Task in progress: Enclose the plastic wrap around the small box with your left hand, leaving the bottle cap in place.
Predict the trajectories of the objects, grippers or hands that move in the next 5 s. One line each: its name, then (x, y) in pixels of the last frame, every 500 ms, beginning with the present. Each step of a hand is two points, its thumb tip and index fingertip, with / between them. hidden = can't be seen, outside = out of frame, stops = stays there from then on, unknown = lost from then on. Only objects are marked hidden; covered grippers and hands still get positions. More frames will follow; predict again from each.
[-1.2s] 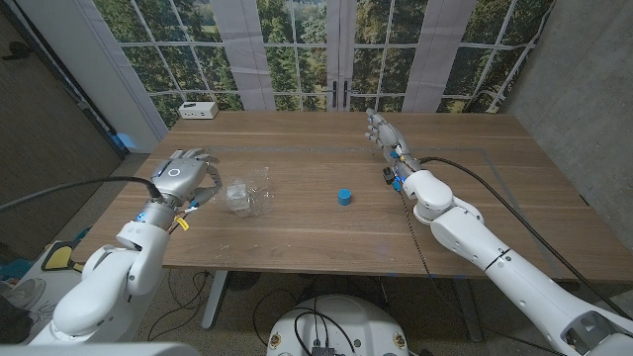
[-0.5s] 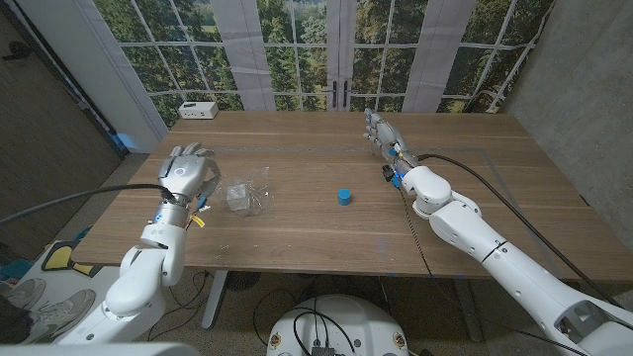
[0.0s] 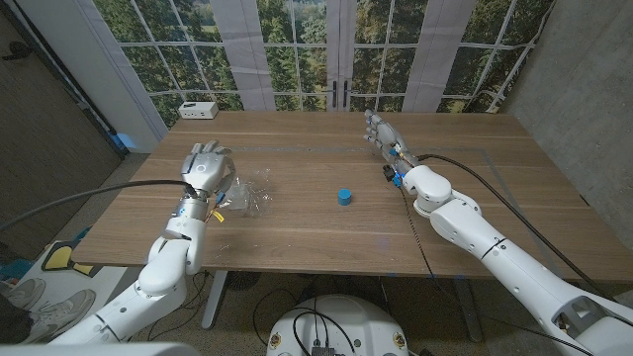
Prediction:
clear plastic wrap: (246, 195) (246, 197) (245, 199) (243, 201) (240, 203) stops
left robot hand: (228, 161)/(231, 151) (235, 176)/(242, 158) (242, 190)/(253, 164) (244, 186)/(247, 157) (247, 175)/(246, 151) (252, 173)/(243, 153) (258, 175)/(238, 157) (262, 187)/(242, 170) (264, 192)/(242, 176) (266, 187)/(243, 171) (263, 172)/(241, 156)

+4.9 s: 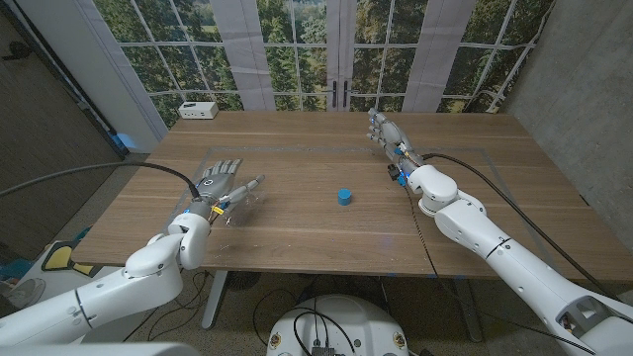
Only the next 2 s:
left robot hand: (264, 176)/(241, 159) (256, 156)/(237, 143) (245, 139)/(234, 131) (240, 136)/(234, 119) (234, 133)/(234, 108)

